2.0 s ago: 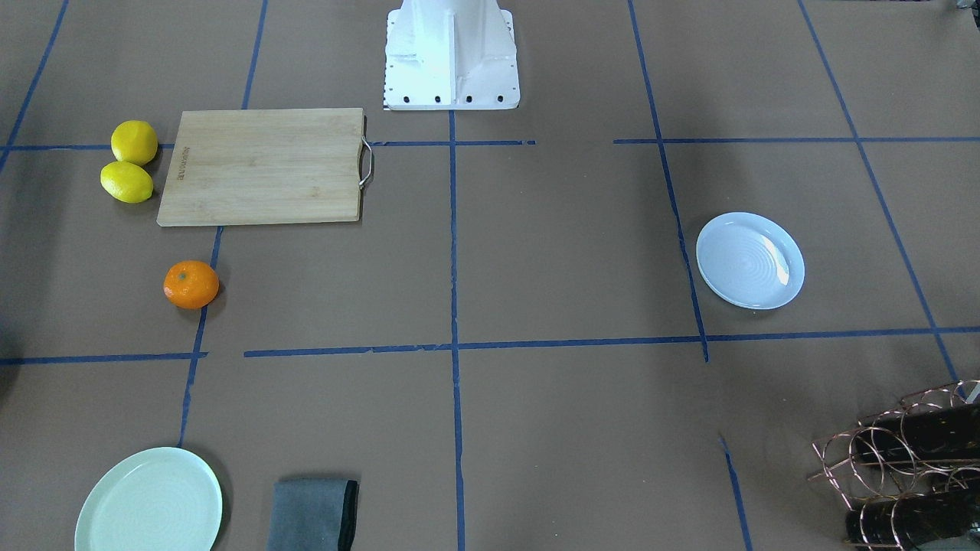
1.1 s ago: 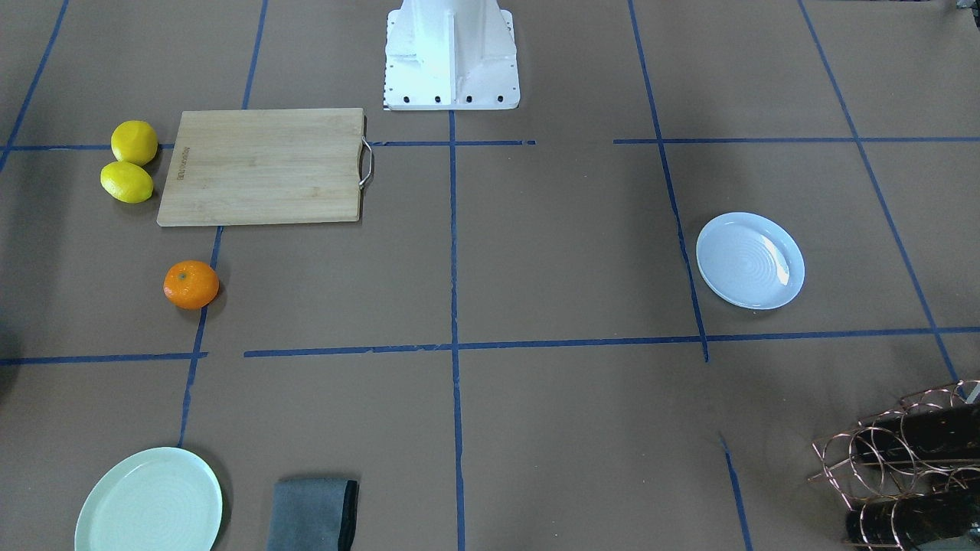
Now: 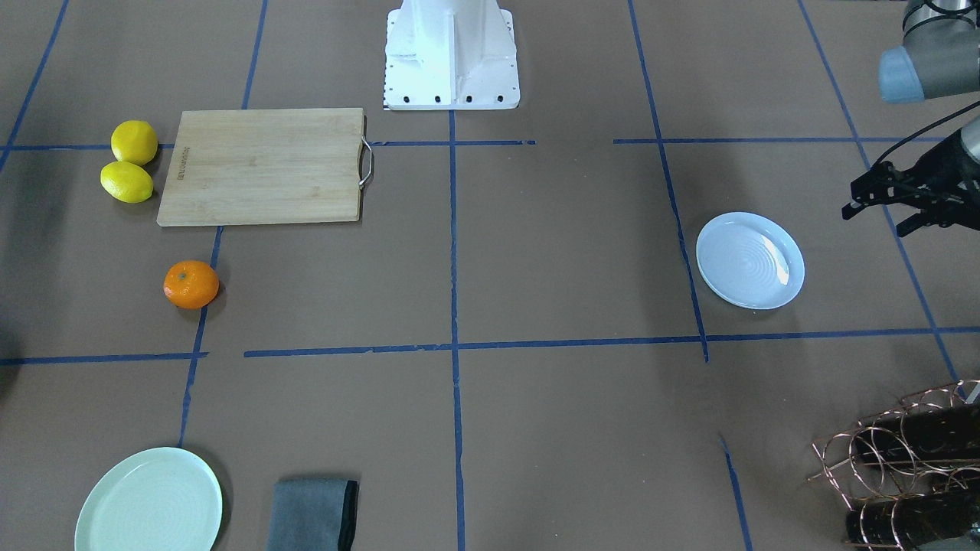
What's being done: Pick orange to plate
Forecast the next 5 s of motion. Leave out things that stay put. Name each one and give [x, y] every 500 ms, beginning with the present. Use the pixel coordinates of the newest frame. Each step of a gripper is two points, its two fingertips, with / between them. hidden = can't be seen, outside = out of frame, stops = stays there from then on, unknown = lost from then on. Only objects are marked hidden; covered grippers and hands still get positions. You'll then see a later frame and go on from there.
pale blue plate: [750, 260] [750, 260] [750, 259] [724, 246] [627, 251] [531, 257] [446, 262] stops
robot's left gripper: [870, 243]/[821, 231] [827, 256]/[781, 247] [806, 256]/[779, 251] [784, 253]/[781, 252] [699, 244]/[697, 243] [536, 239]/[535, 240] [496, 250]/[495, 250] [493, 252]/[492, 252] [511, 245]/[501, 246] [521, 235]/[492, 236] [520, 233]/[491, 233]
robot's right gripper: outside outside outside outside outside outside outside outside outside [69, 281]/[7, 297] [185, 275]/[125, 280]

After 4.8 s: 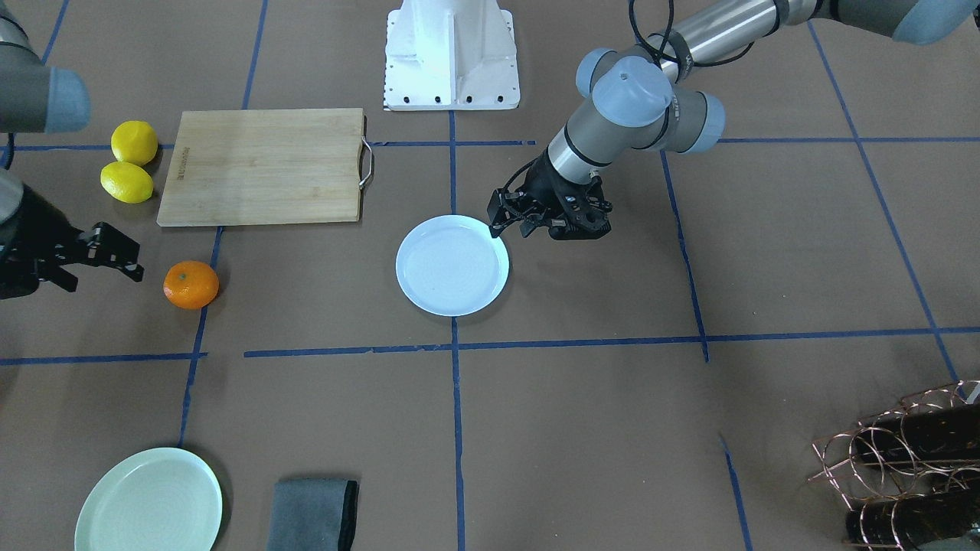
orange: [191, 283] [191, 283] [191, 283] [190, 284] [186, 285] [245, 269] [320, 250] [417, 252] [448, 256] stops
robot's left gripper: [520, 234]/[492, 234] [520, 232]/[491, 232] [520, 235]/[492, 235] [520, 234]/[491, 234] [518, 231]/[489, 231] [517, 229]/[488, 229] [518, 206]/[487, 202] [530, 192]/[496, 185] [536, 194]/[501, 188] [546, 199]/[509, 192] [655, 207]/[608, 195]
robot's right gripper: [139, 277]/[78, 286] [207, 275]/[148, 277] [216, 278]/[158, 278] [217, 282]/[160, 282] [218, 283]/[163, 283] [230, 277]/[183, 278] [357, 249]/[313, 249] [467, 254]/[423, 253] [473, 257]/[431, 256] [478, 255]/[427, 254] [462, 245]/[409, 246]

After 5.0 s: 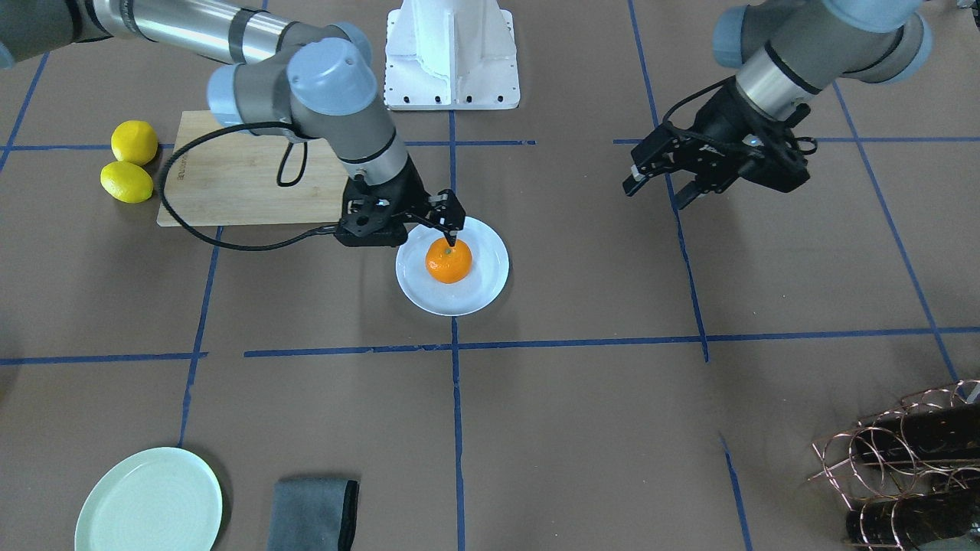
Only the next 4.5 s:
robot's left gripper: [669, 207]/[621, 194] [836, 228]/[780, 209] outside outside outside outside outside stops
robot's right gripper: [453, 244]/[400, 245] [225, 266]/[168, 270] outside outside outside outside outside outside stops

